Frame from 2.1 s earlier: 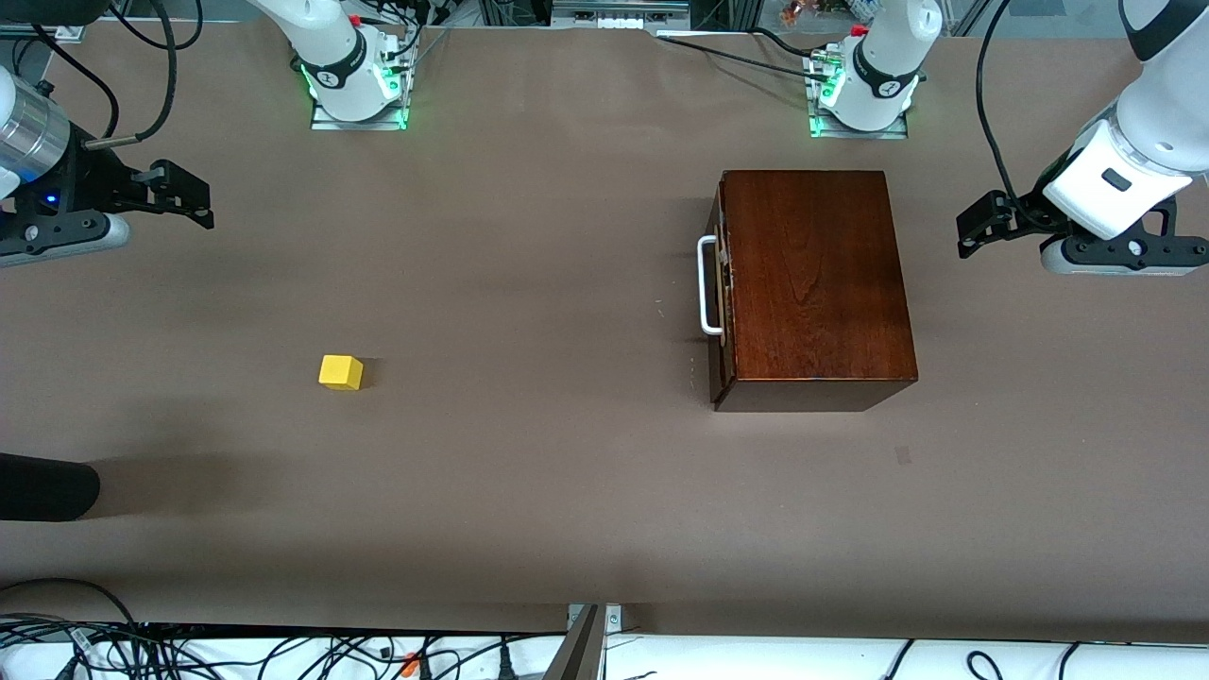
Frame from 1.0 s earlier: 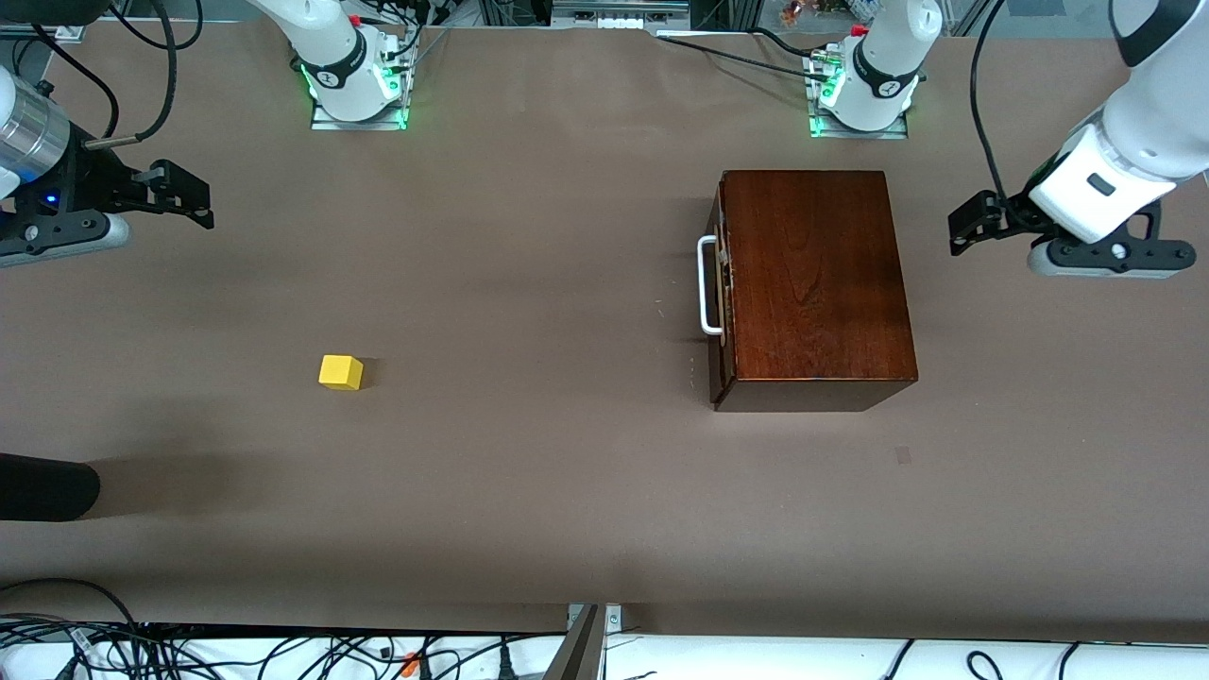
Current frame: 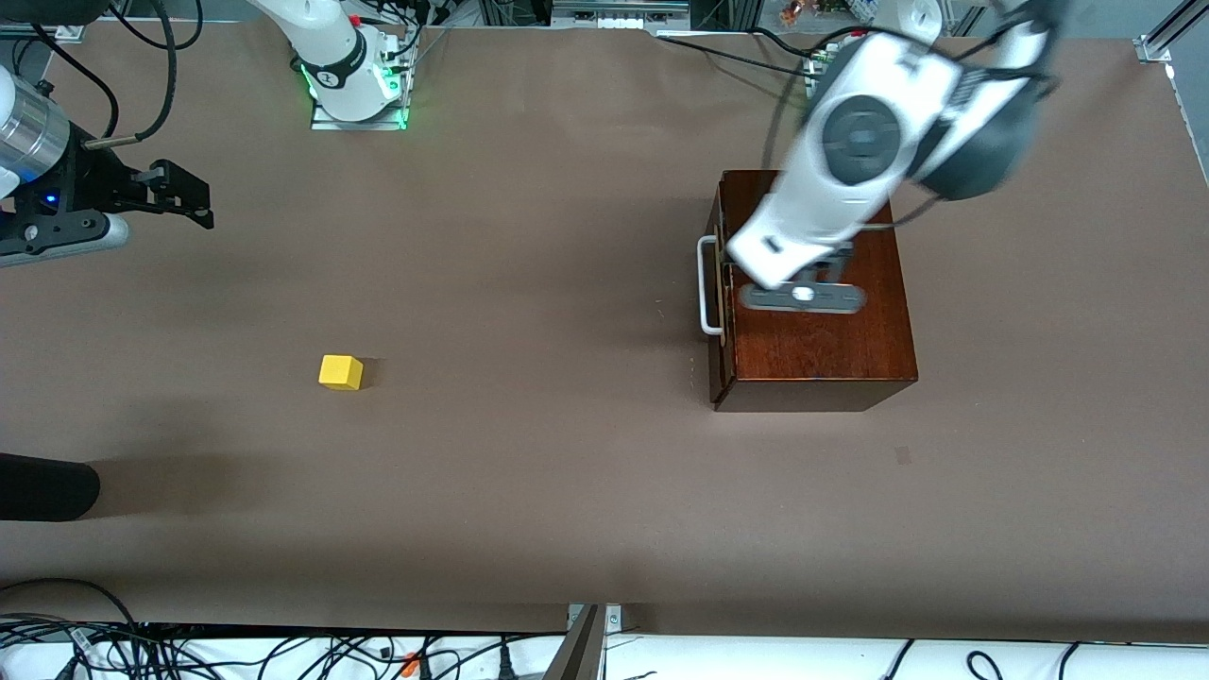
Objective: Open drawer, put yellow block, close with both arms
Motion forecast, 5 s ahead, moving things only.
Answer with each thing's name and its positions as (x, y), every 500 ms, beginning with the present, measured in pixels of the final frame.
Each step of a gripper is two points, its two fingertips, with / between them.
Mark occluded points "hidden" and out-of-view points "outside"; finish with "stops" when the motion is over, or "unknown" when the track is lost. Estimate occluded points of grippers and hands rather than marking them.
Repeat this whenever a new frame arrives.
wooden drawer with white handle: (799, 287) (799, 287) (799, 287) (799, 287) (792, 287) (776, 287) (761, 287) (753, 287) (746, 287) stops
robot's left gripper: (743, 266)/(807, 269) (663, 284)/(721, 284) (658, 305)/(711, 303) (659, 307)/(710, 304) (651, 303)/(703, 298) (618, 298)/(671, 293) (612, 297)/(663, 291) (595, 296)/(647, 291) (588, 298)/(641, 293) (588, 299)/(641, 293) (595, 290)/(651, 287)
robot's right gripper: (129, 235)/(206, 222) (129, 235)/(206, 222) (129, 235)/(206, 222) (129, 235)/(206, 222) (129, 235)/(206, 222) (129, 235)/(206, 222) (127, 240)/(205, 228) (128, 251)/(205, 238) (154, 293)/(228, 280) (205, 342)/(271, 329) (254, 366)/(310, 358)

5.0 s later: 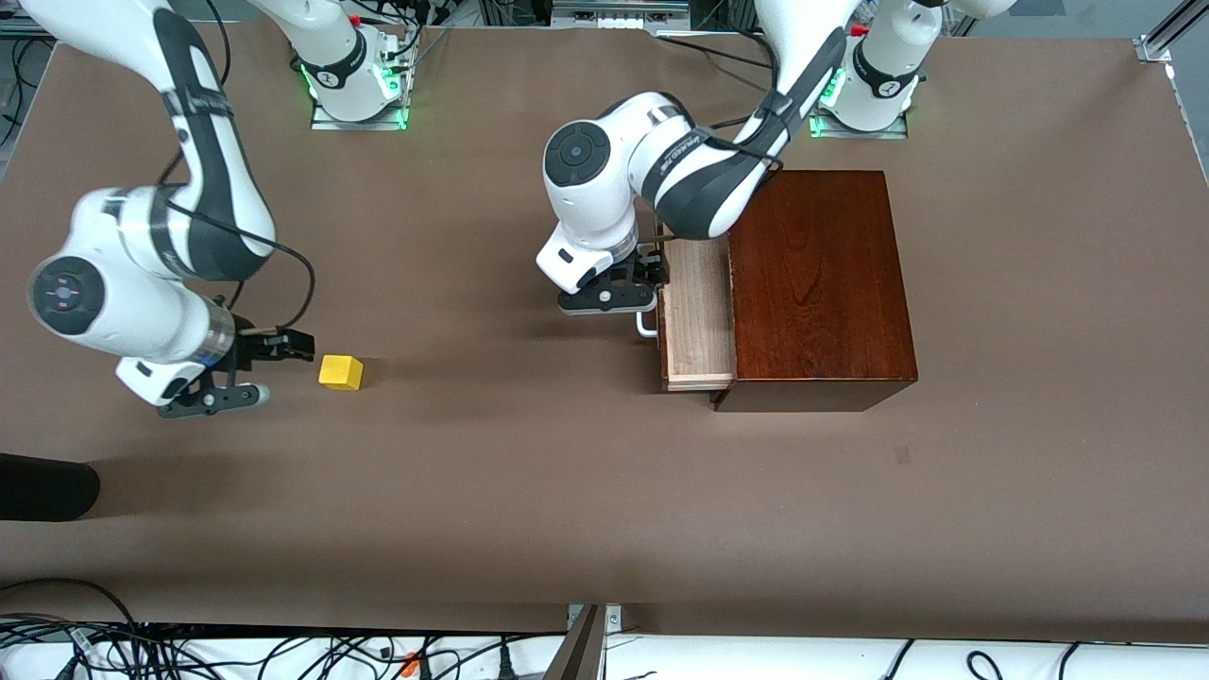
yellow block: (340, 372) (340, 372) (340, 372) (340, 372) (346, 372) (360, 371) (374, 370) (488, 320) (613, 267) (665, 241) (682, 238)
robot's left gripper: (594, 291)/(650, 288) (665, 273)/(731, 275) (831, 258)/(909, 269) (908, 256)/(984, 266) (955, 251)/(1030, 255) (951, 250)/(1026, 254) stops
robot's right gripper: (252, 365)/(308, 357) (290, 365)/(341, 364) (299, 367)/(349, 367) (314, 367)/(355, 368) (314, 370)/(354, 372) (322, 373)/(350, 374) (343, 376)/(373, 373) (464, 328)/(494, 312) (599, 274)/(622, 250) (662, 246)/(678, 221) (671, 256)/(679, 229)

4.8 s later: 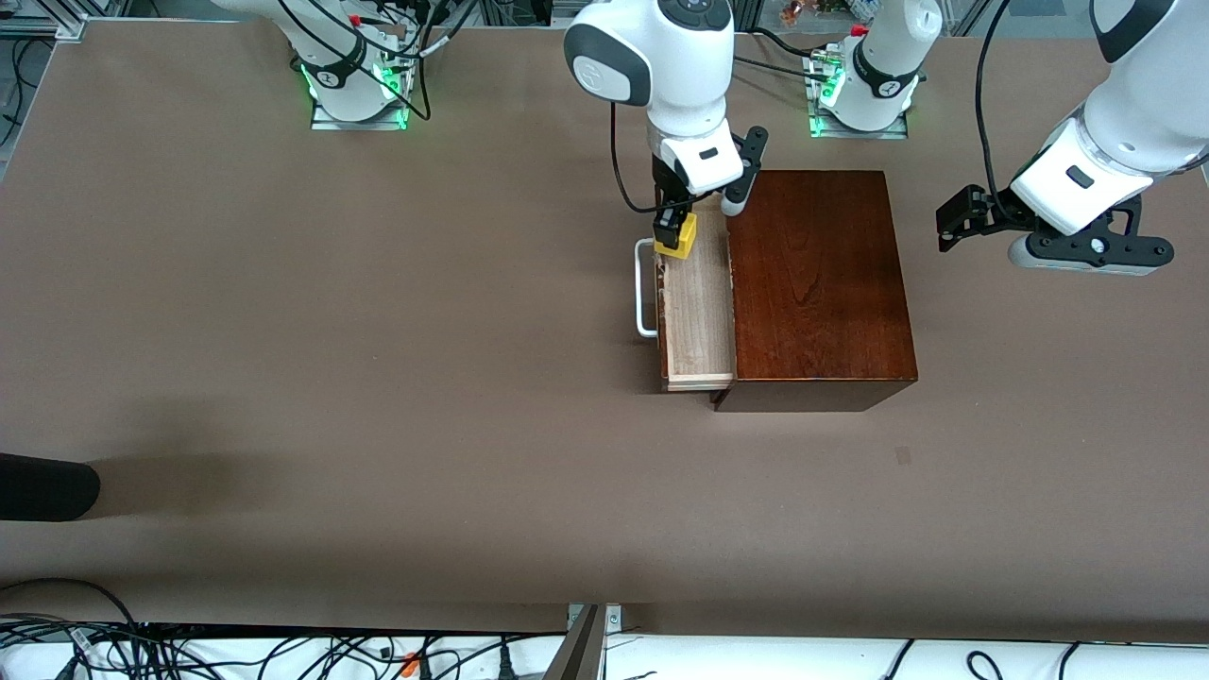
yellow block: (676, 234) (688, 243) (699, 251) (694, 261) (689, 270) stops
robot's left gripper: (944, 245)/(1019, 251) (944, 244)/(1019, 250) (943, 243)/(1018, 249) (943, 243)/(1018, 249) (943, 243)/(1018, 248) (942, 242)/(1016, 248) (941, 242)/(1016, 248) (914, 234)/(988, 247) (820, 248)/(854, 269) (672, 263)/(673, 264) (620, 285)/(620, 285)
robot's right gripper: (671, 246)/(682, 220) (676, 257)/(683, 230) (698, 263)/(703, 236) (692, 281)/(695, 255) (687, 287)/(687, 261) (686, 290)/(685, 261) (670, 291)/(676, 243) (470, 329)/(515, 269) (226, 325)/(299, 282) (164, 276)/(240, 254) (162, 272)/(232, 263)

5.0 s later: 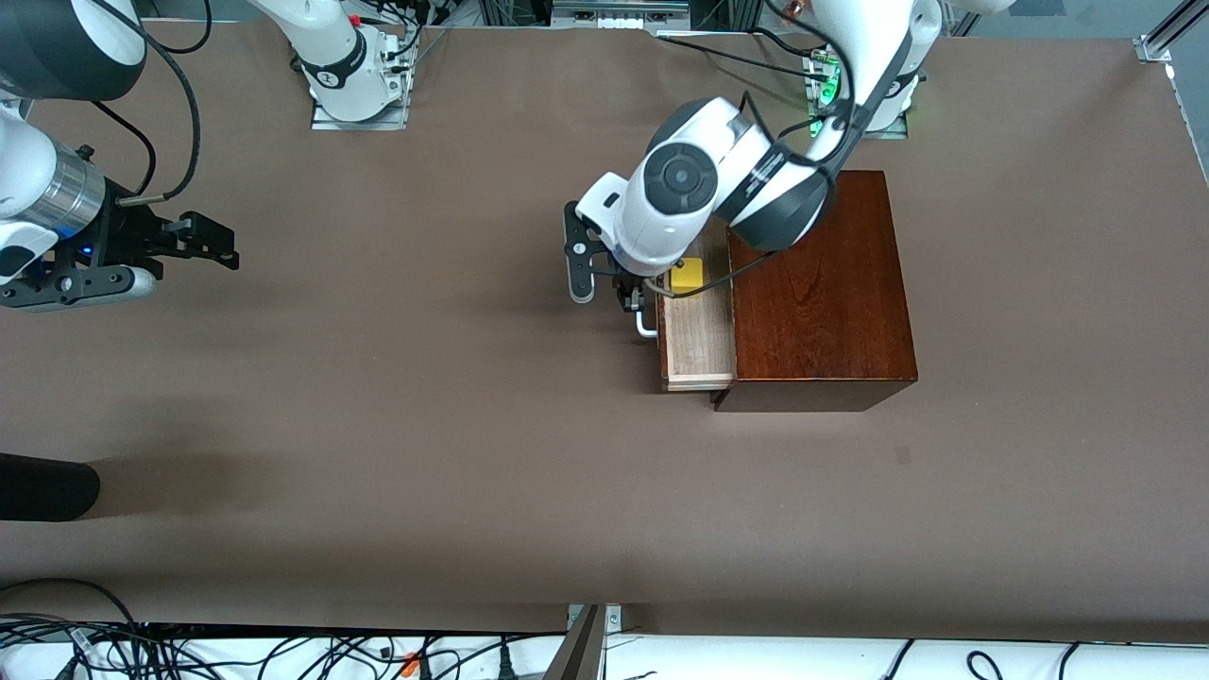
yellow block: (686, 278) (686, 278) (699, 276) (723, 276) hidden hidden hidden hidden hidden hidden hidden
wooden drawer with white handle: (739, 287) (739, 287) (752, 287) (778, 287) (797, 287) stops
robot's left gripper: (620, 284)/(620, 285) (612, 280)/(612, 280) (640, 283)/(640, 283) (670, 284)/(670, 285) (696, 292)/(696, 293) (693, 294)/(693, 296) (733, 286)/(744, 323) (845, 286)/(896, 341) (931, 301)/(1012, 321) (992, 255)/(1070, 265) (990, 245)/(1067, 252)

